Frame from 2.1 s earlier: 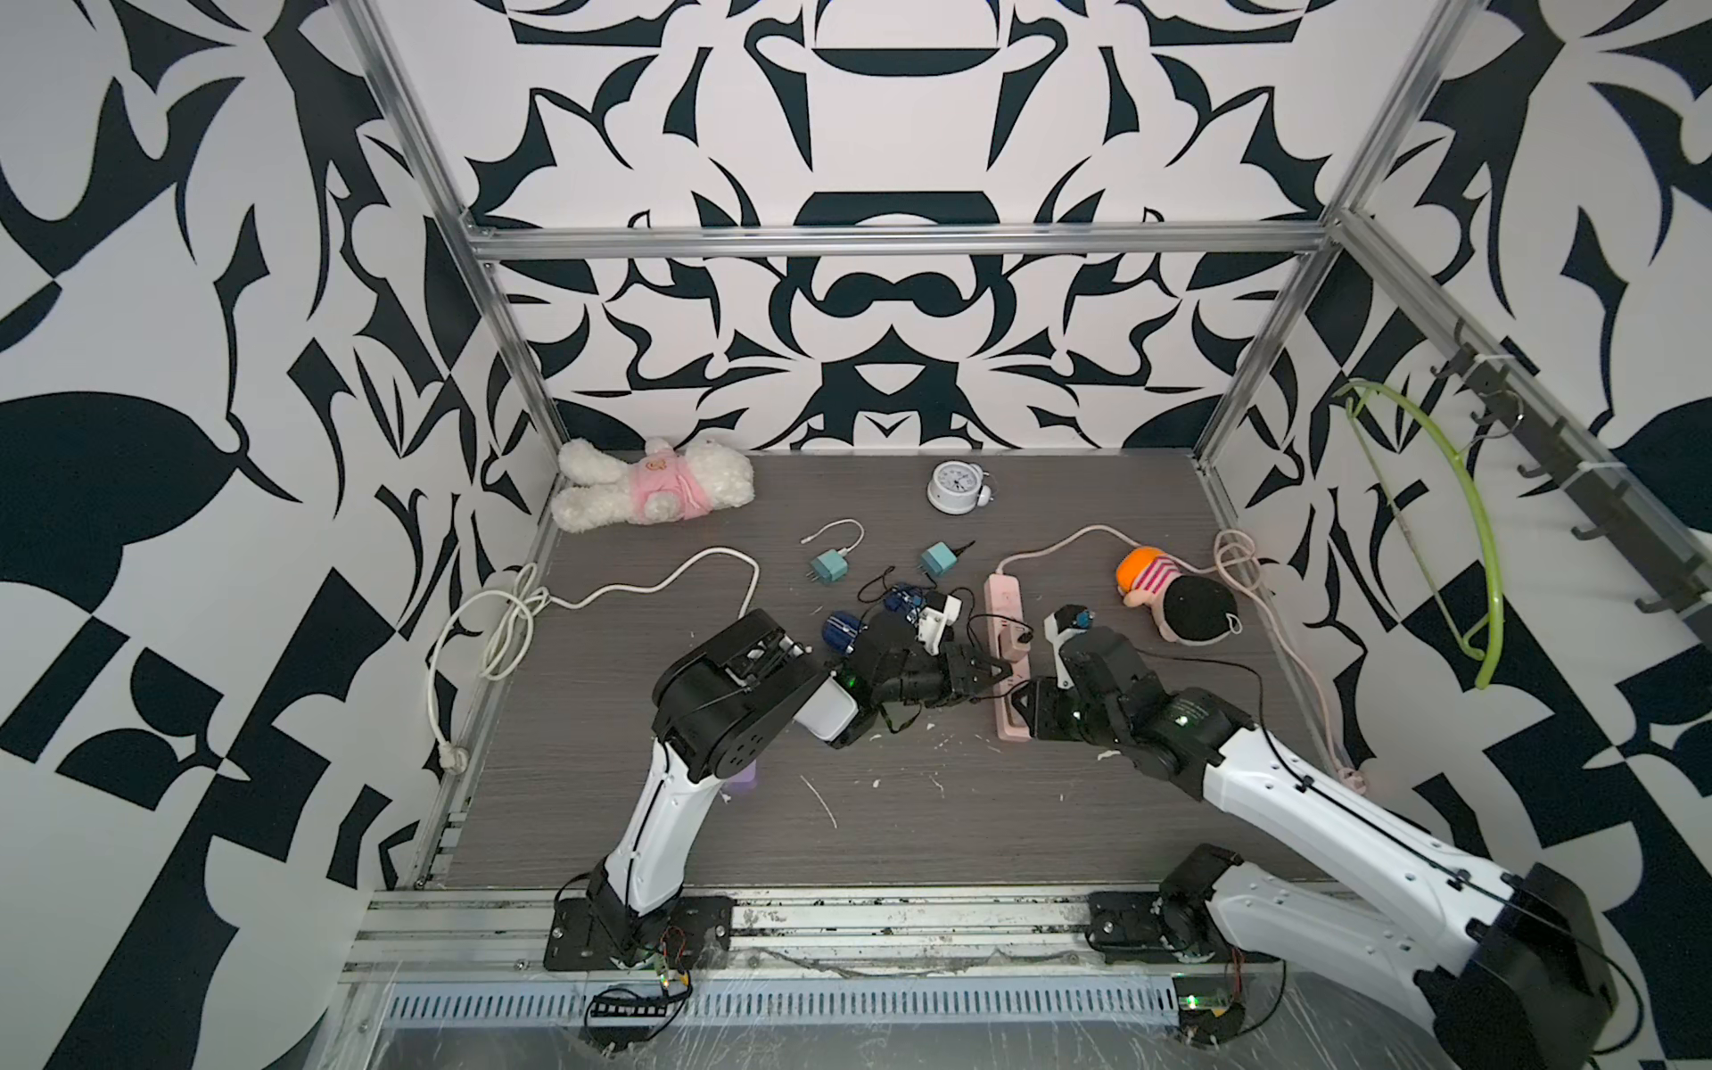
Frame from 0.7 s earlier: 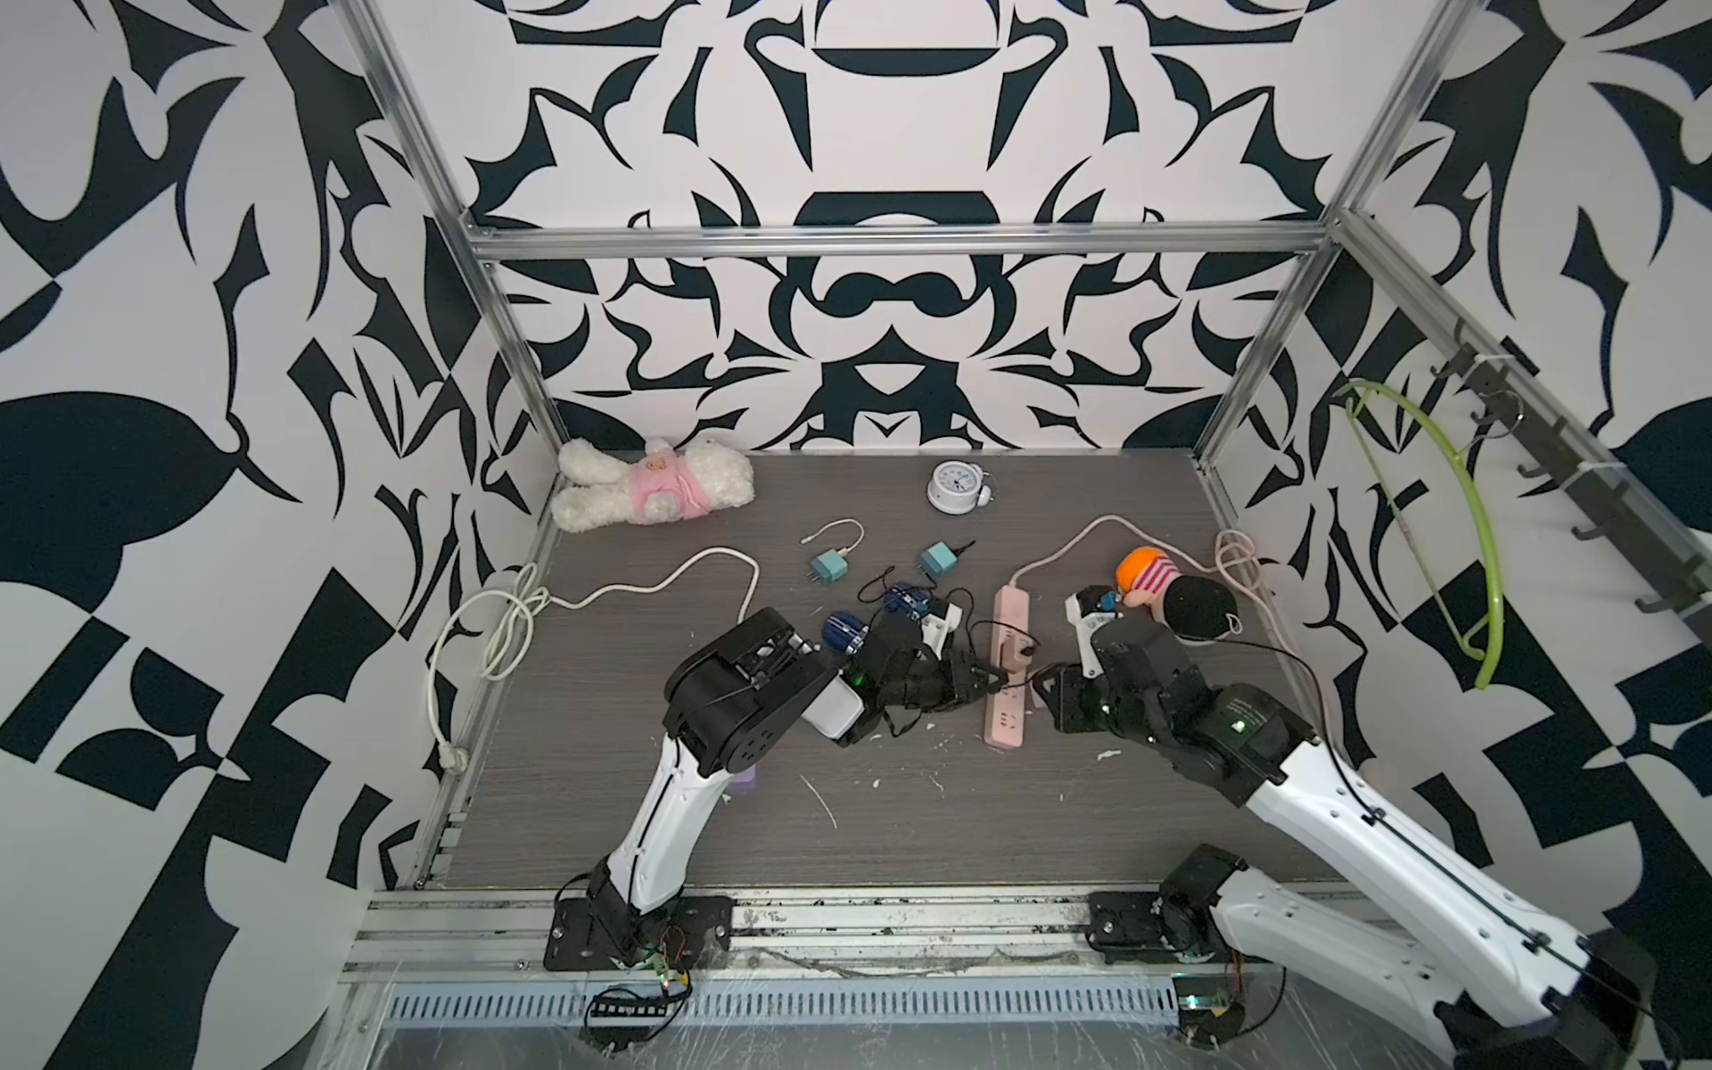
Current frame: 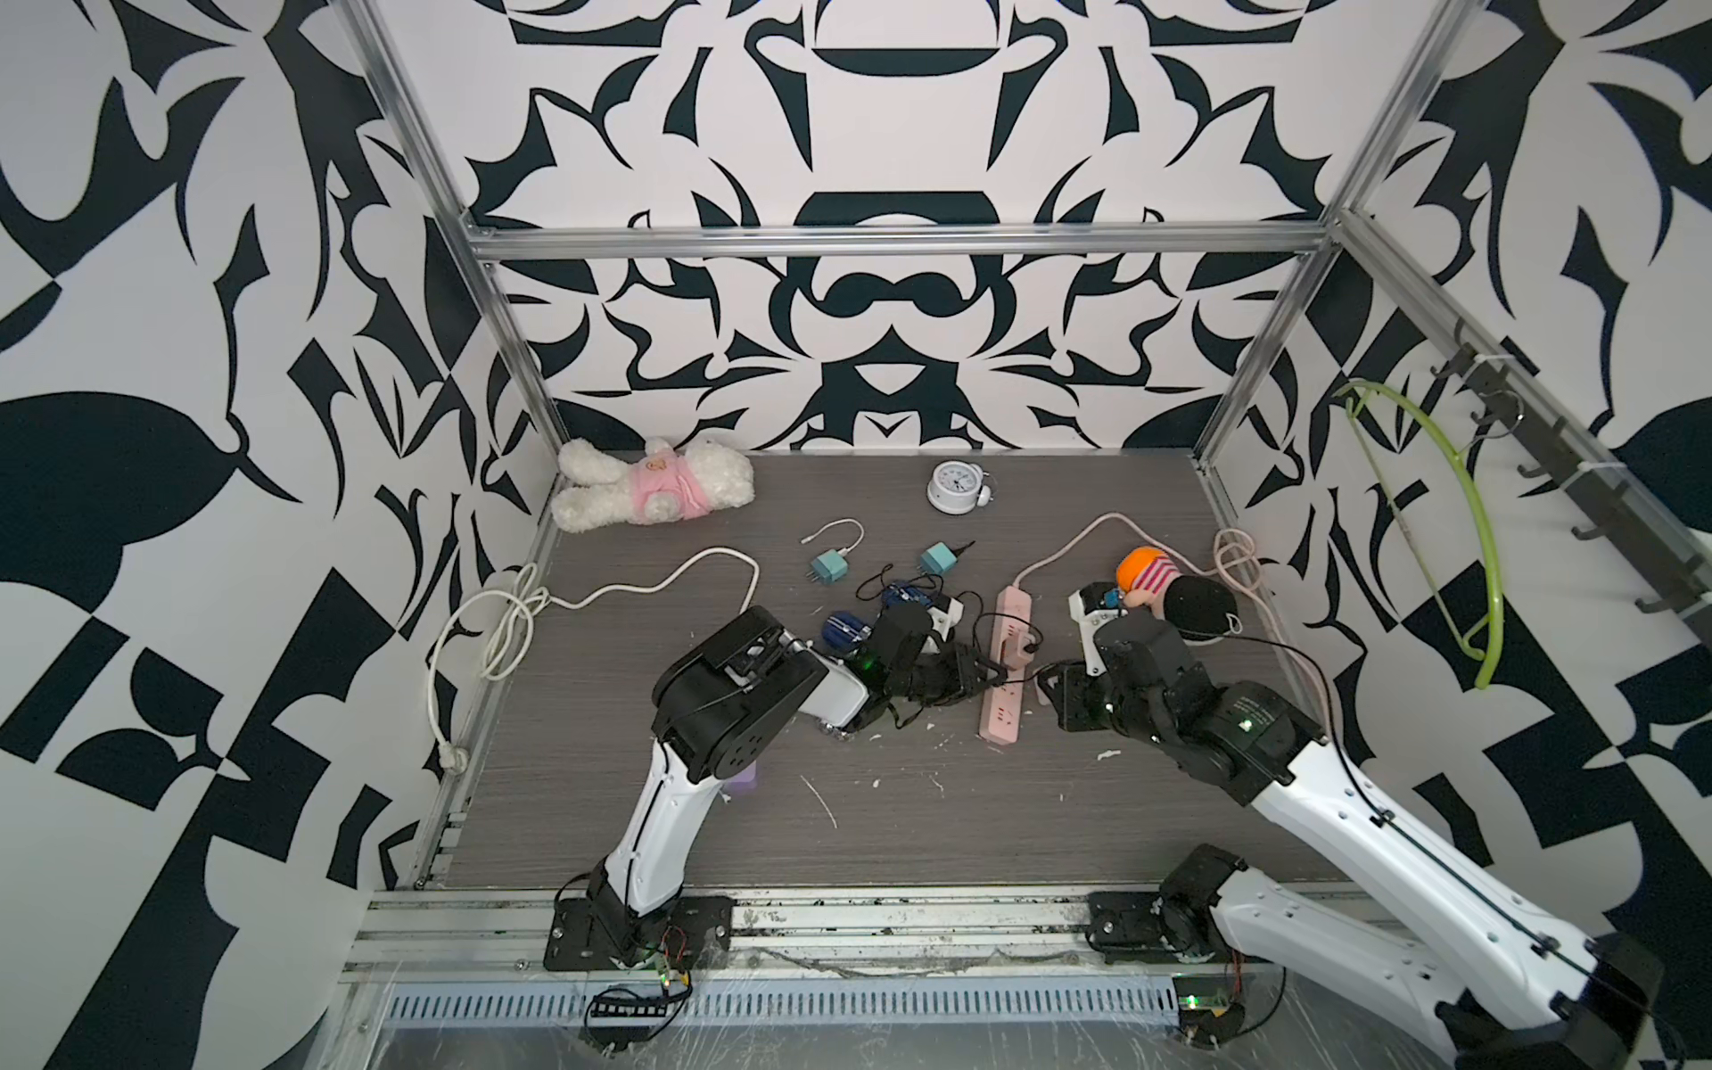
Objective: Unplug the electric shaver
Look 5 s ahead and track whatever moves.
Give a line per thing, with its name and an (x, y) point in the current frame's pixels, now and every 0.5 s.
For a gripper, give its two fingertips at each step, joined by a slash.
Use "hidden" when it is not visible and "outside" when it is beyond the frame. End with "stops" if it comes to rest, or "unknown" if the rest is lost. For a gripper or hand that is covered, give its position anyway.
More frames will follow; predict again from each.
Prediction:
pink charger with short cable: (1046, 685) (1046, 686) (1019, 676) (983, 663) (942, 688) (913, 718) (914, 739) stops
robot's left gripper: (994, 680)/(1006, 675) (970, 686)/(1010, 681) (935, 651)/(1001, 657) (815, 632)/(891, 633) (746, 651)/(825, 646) (736, 657)/(815, 652) (735, 662)/(812, 655) (736, 662)/(812, 654) (742, 664)/(817, 656) stops
robot's right gripper: (1044, 679)/(1061, 678) (1042, 682)/(1060, 680) (1033, 676)/(1050, 673) (977, 657)/(991, 653) (928, 677)/(941, 675) (911, 716)/(924, 714) (906, 738)/(919, 738) (894, 734)/(908, 733) (902, 741)/(931, 737) (908, 729)/(944, 719) (955, 704)/(997, 696)

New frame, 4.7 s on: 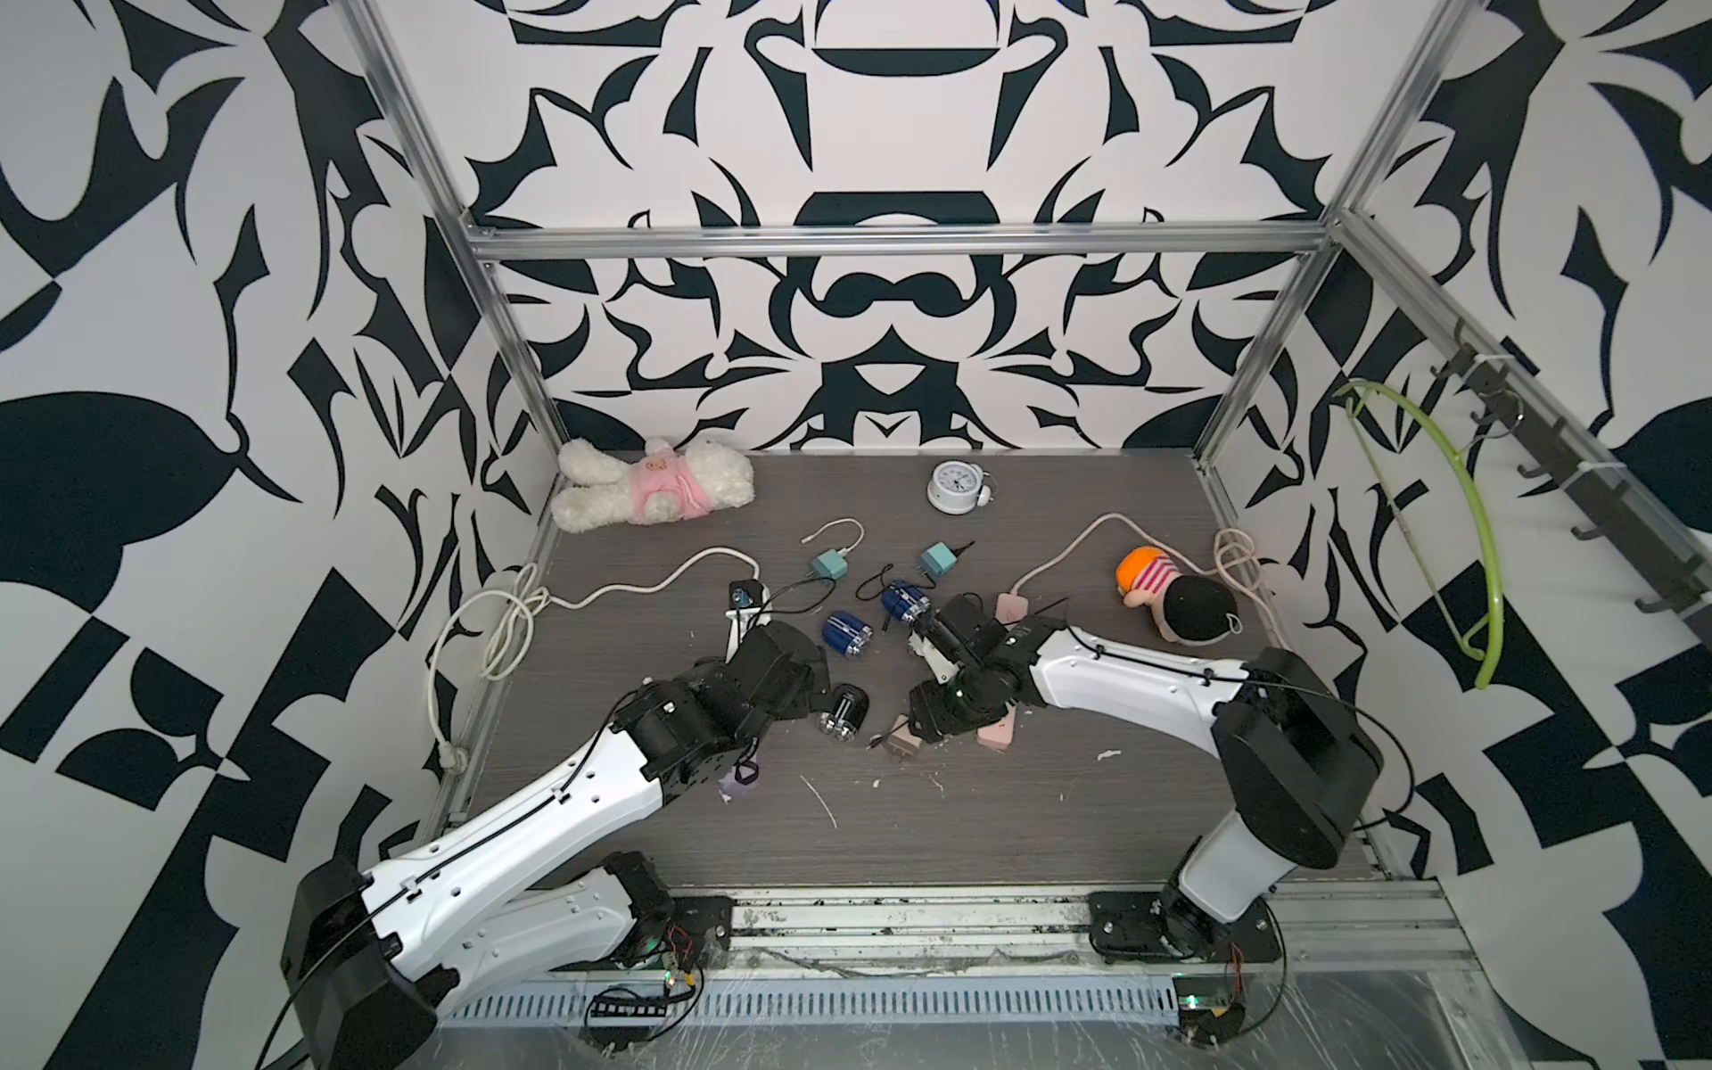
pink power strip: (1003, 671) (1003, 671) (1003, 671) (1005, 671) (1011, 671) (1045, 674) stops
robot's left gripper: (741, 664)/(817, 657) (754, 657)/(829, 654) (761, 654)/(836, 653) (765, 657)/(840, 657) (774, 654)/(848, 656) (797, 650)/(869, 659) (864, 627)/(928, 654) (924, 610)/(978, 645) (915, 614)/(970, 647) (914, 617)/(968, 648) (895, 620)/(950, 647)
robot's right gripper: (913, 729)/(950, 718) (980, 707)/(1025, 702) (986, 714)/(1030, 712) (978, 706)/(1023, 706) (1001, 710)/(1045, 715) (1047, 723)/(1093, 732) (1042, 703)/(1113, 721) (1069, 678)/(1137, 693) (1069, 684)/(1139, 699) (1062, 692)/(1131, 706) (1057, 697)/(1126, 711)

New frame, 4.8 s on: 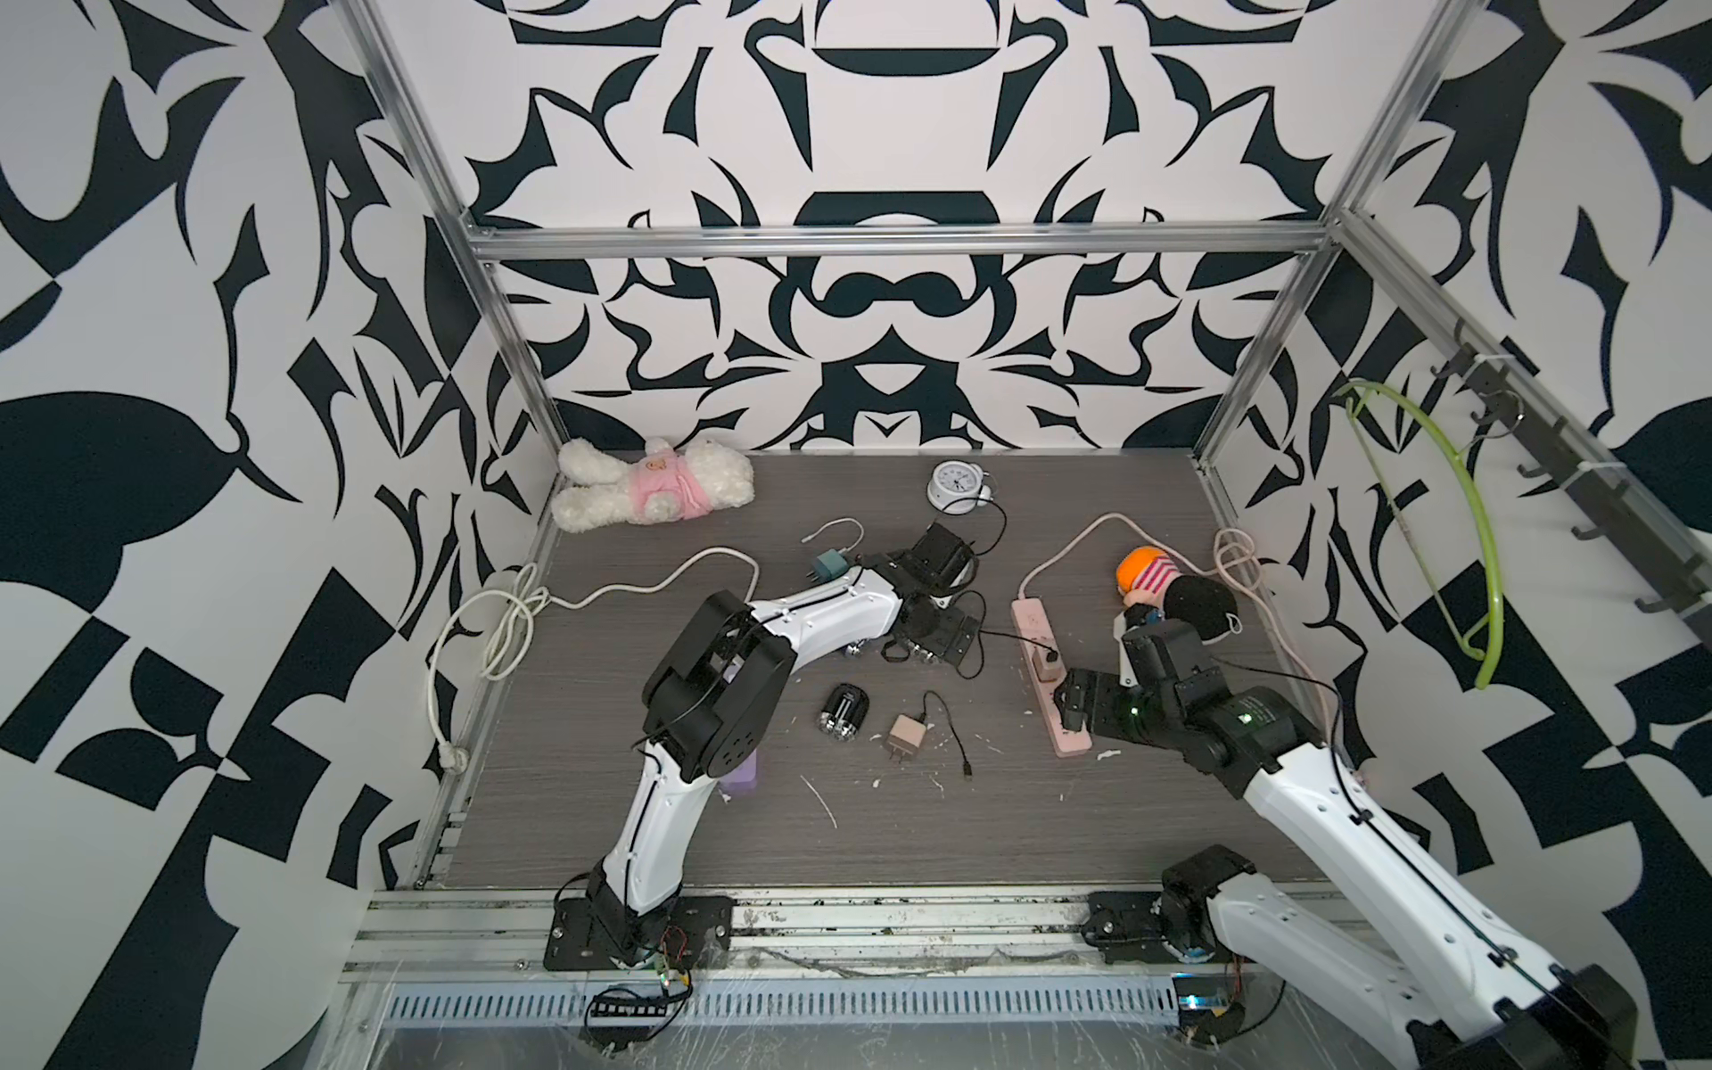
black electric shaver: (931, 637) (931, 637) (931, 637) (931, 637) (931, 637) (931, 637) (931, 637) (931, 637) (929, 635) (943, 654) (951, 674)
robot's left gripper: (906, 612)/(960, 642) (899, 627)/(954, 654) (905, 590)/(964, 616) (897, 583)/(954, 607) (906, 593)/(961, 618) (912, 609)/(963, 635) (908, 625)/(958, 653) (919, 634)/(949, 653) (912, 623)/(945, 643) (929, 657)/(960, 684) (940, 648)/(972, 679)
robot's right gripper: (1059, 695)/(1128, 709) (1055, 697)/(1123, 710) (1052, 696)/(1119, 710) (1052, 695)/(1119, 709) (1050, 697)/(1116, 710) (1050, 700)/(1116, 714) (1050, 701)/(1115, 715) (1052, 702)/(1110, 714) (1026, 684)/(1057, 692) (985, 641)/(1007, 650) (979, 633)/(997, 643)

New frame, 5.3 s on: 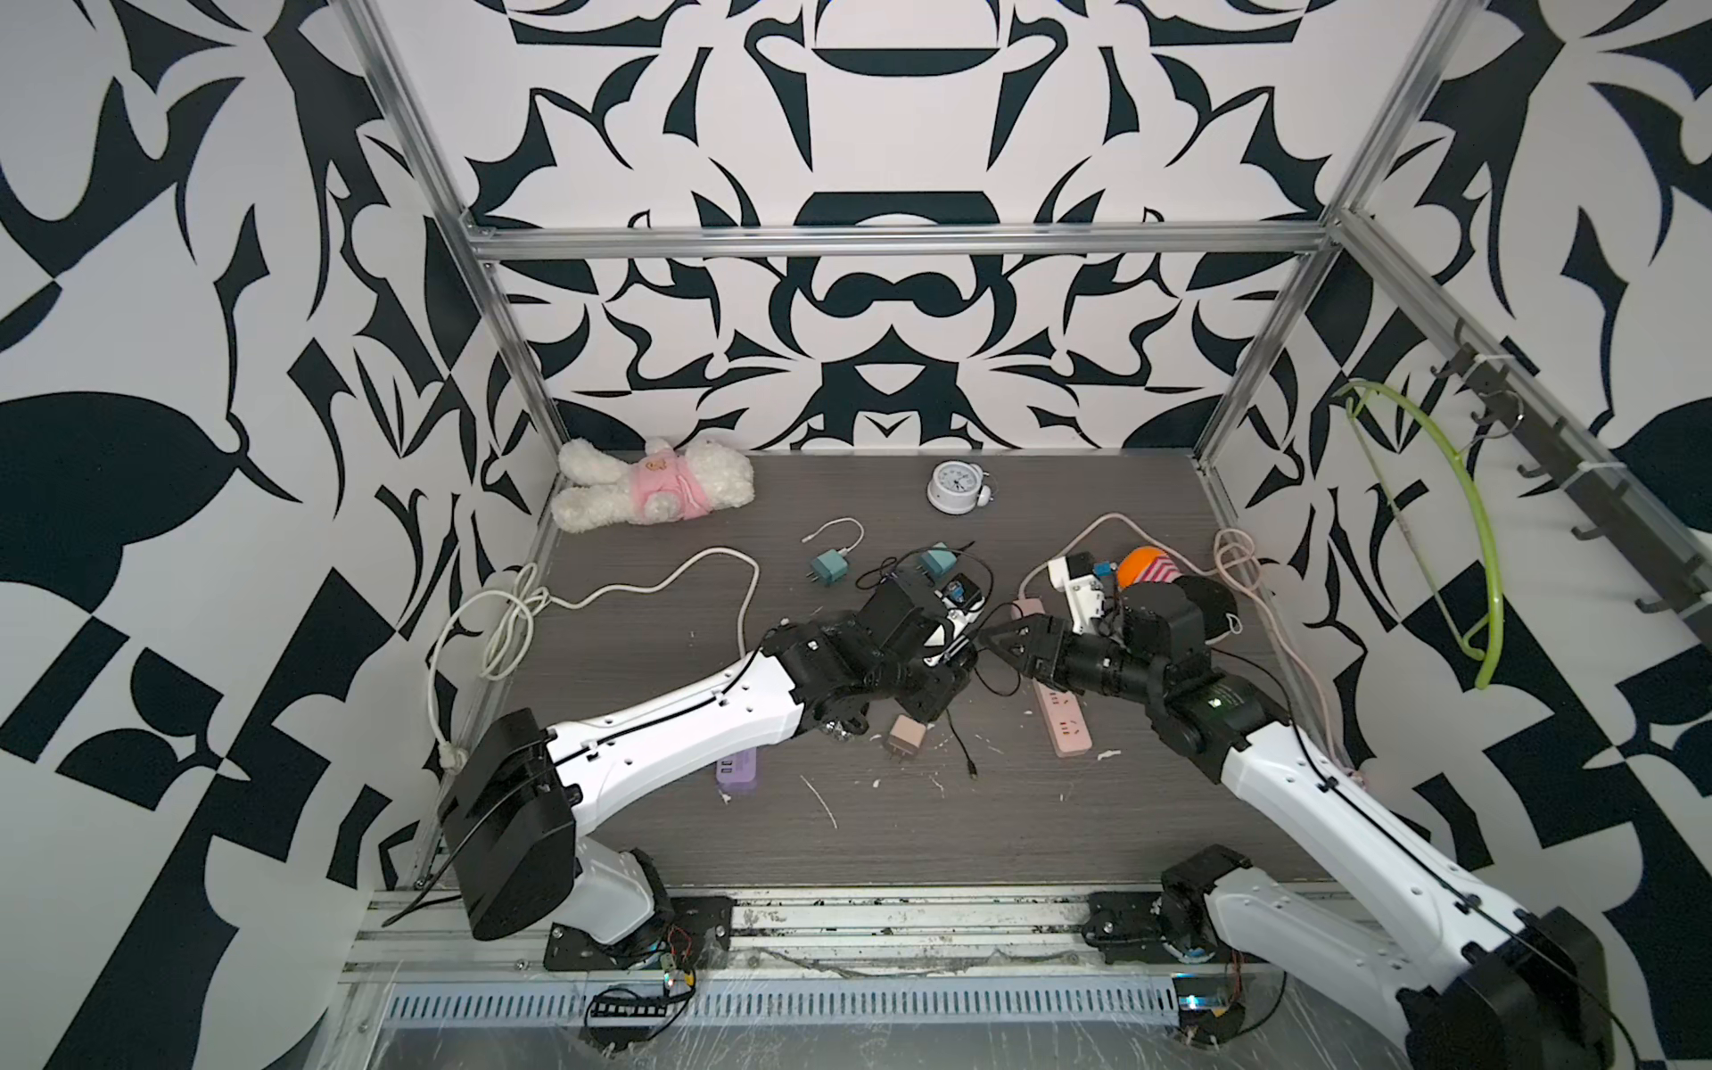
robot's left gripper: (933, 650)/(966, 682) (931, 661)/(965, 693) (931, 660)/(965, 692) (928, 664)/(962, 695) (926, 667)/(960, 698) (915, 667)/(950, 696) (905, 637)/(939, 656) (921, 648)/(953, 667) (914, 646)/(949, 663) (901, 623)/(951, 643) (888, 626)/(942, 644)
robot's right gripper: (981, 635)/(999, 645) (970, 630)/(987, 642) (962, 625)/(974, 636) (963, 626)/(965, 628) (965, 629)/(966, 630) (985, 613)/(987, 614) (1000, 668)/(1003, 669) (996, 718)/(999, 719) (991, 739)/(994, 739) (987, 747)/(1022, 747) (1029, 669)/(1076, 672)

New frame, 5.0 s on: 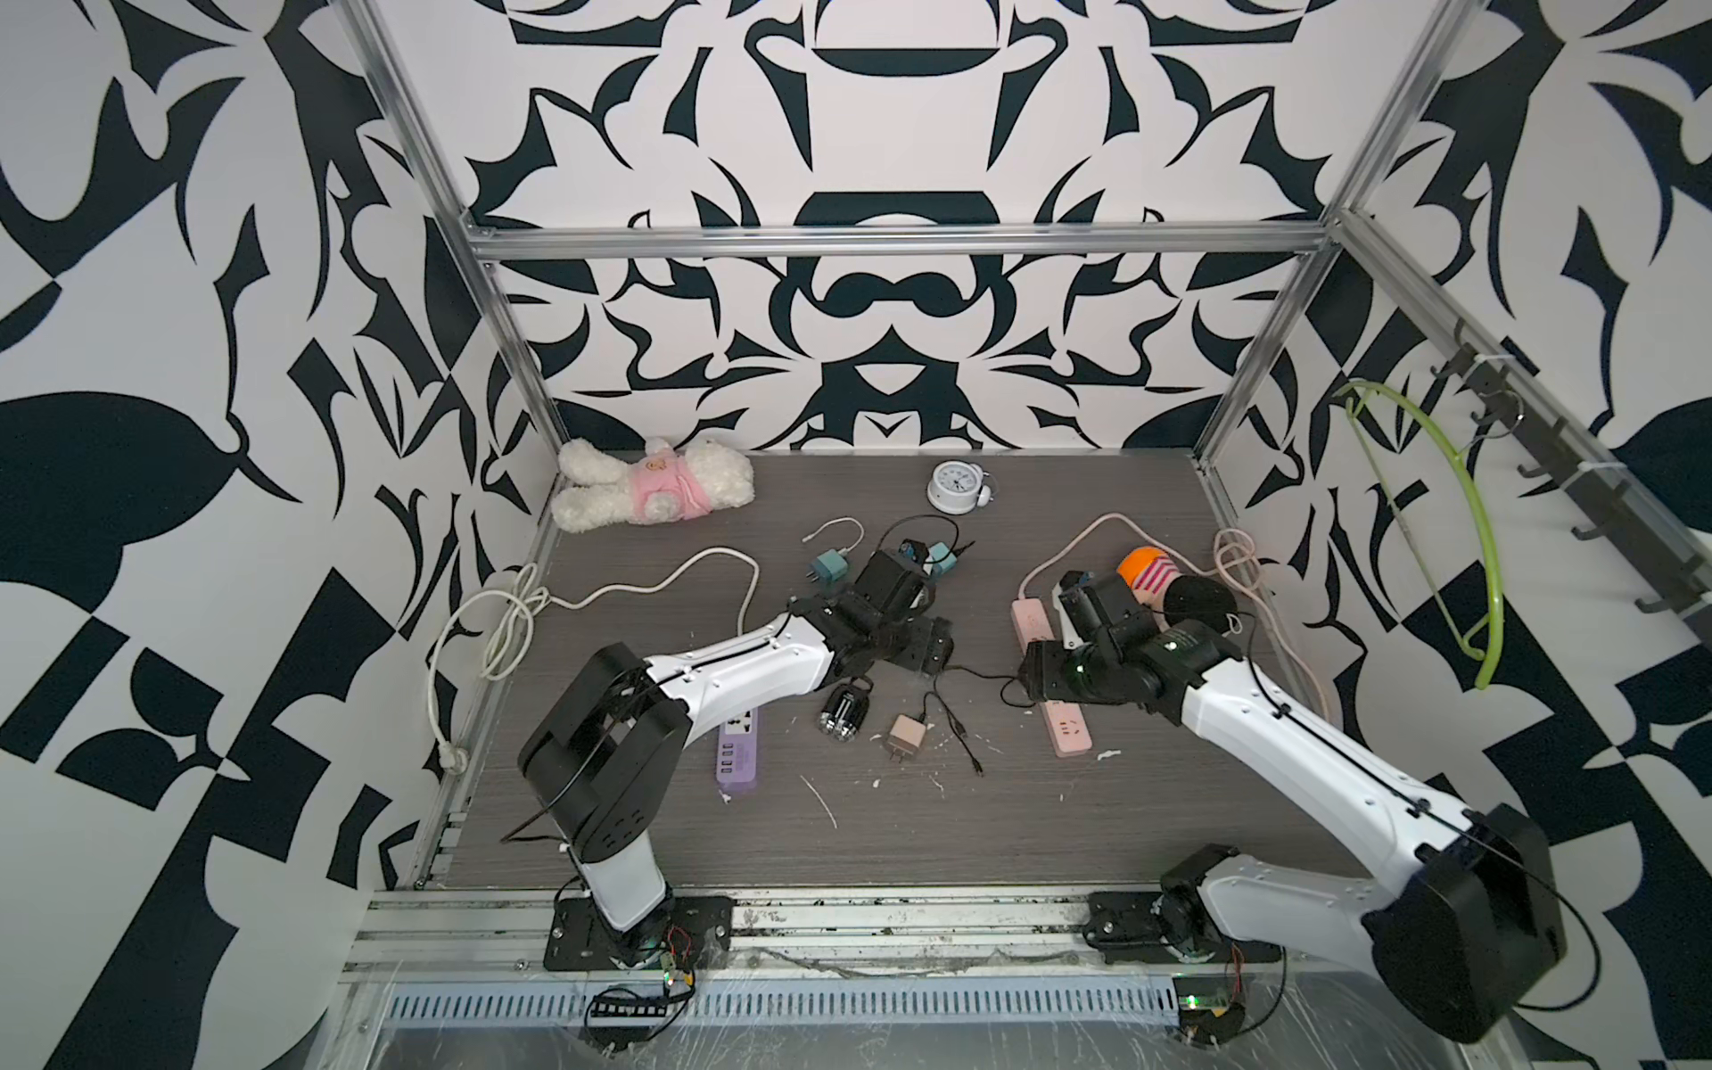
pink power strip: (1049, 677) (1049, 677) (1049, 677) (1049, 678) (1049, 676) (1047, 671) (1038, 670) (1023, 663) (1017, 665) stops
robot's left gripper: (891, 620)/(946, 638) (886, 635)/(940, 651) (884, 636)/(939, 651) (888, 632)/(944, 646) (937, 639)/(989, 646) (985, 612)/(1018, 608) (995, 610)/(1031, 608) (1002, 618)/(1027, 615) (1017, 608)/(1027, 607) (1028, 611)/(1040, 612) (1004, 607)/(1016, 607)
robot's right gripper: (1022, 675)/(1069, 678) (1027, 656)/(1075, 655) (1031, 658)/(1066, 658) (1040, 664)/(1061, 663) (1047, 669)/(1067, 669) (1044, 665)/(1063, 664) (1033, 661)/(1052, 660) (1020, 655)/(1038, 654) (1018, 664)/(1036, 662) (1031, 674)/(1050, 672) (1044, 665)/(1063, 663)

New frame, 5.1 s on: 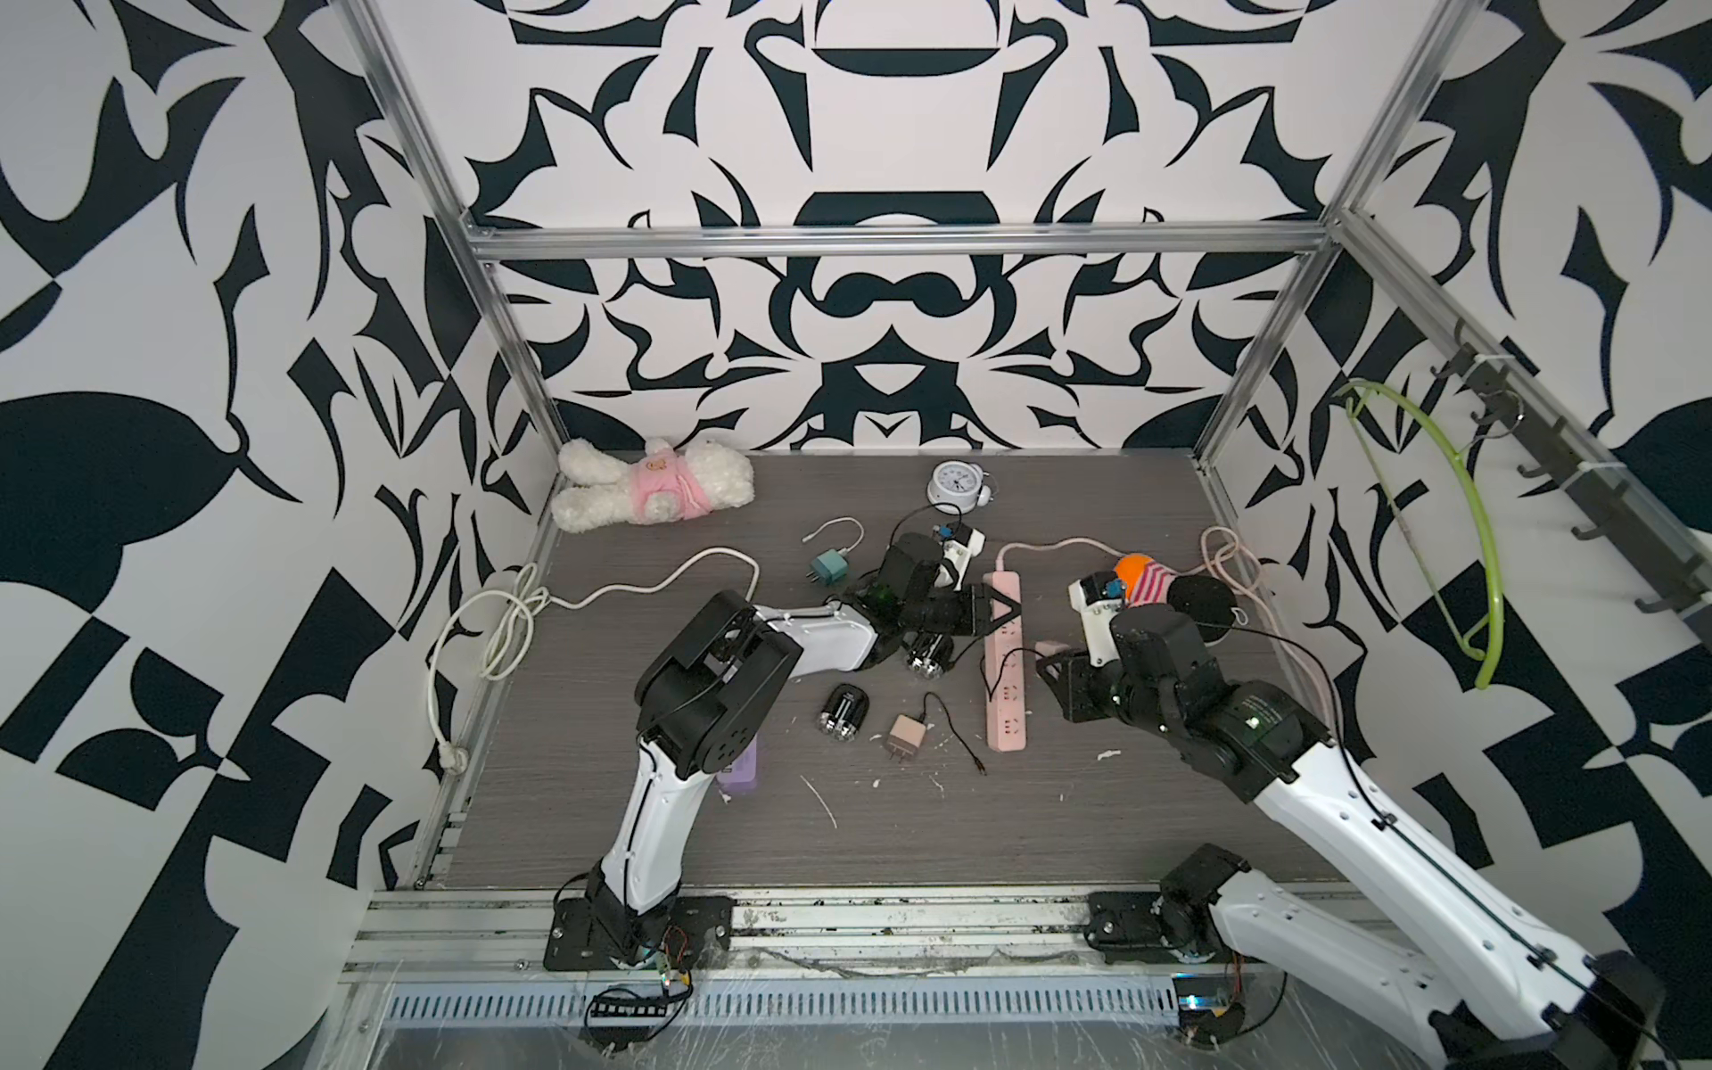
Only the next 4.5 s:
pink power strip: (1003, 661) (1053, 663) (1066, 677) stops
pink charger with long cable: (1043, 663) (1062, 658) (1061, 669) (1046, 682) (1014, 653) (974, 611) stops
robot's left gripper: (1004, 607)/(1016, 607) (1064, 614)/(1076, 614) (1077, 625)/(1090, 623) (1006, 602)/(1054, 599) (882, 545)/(944, 546) (761, 596)/(830, 597) (670, 618)/(744, 603) (646, 633)/(718, 612) (603, 624)/(675, 597) (578, 645)/(643, 615)
robot's right gripper: (1044, 665)/(1063, 663) (1061, 658)/(1082, 656) (1059, 669)/(1079, 667) (1044, 686)/(1063, 684) (998, 669)/(1016, 668) (969, 611)/(985, 613) (956, 611)/(971, 615) (951, 616)/(986, 625) (1023, 572)/(1091, 572) (1098, 617)/(1167, 628)

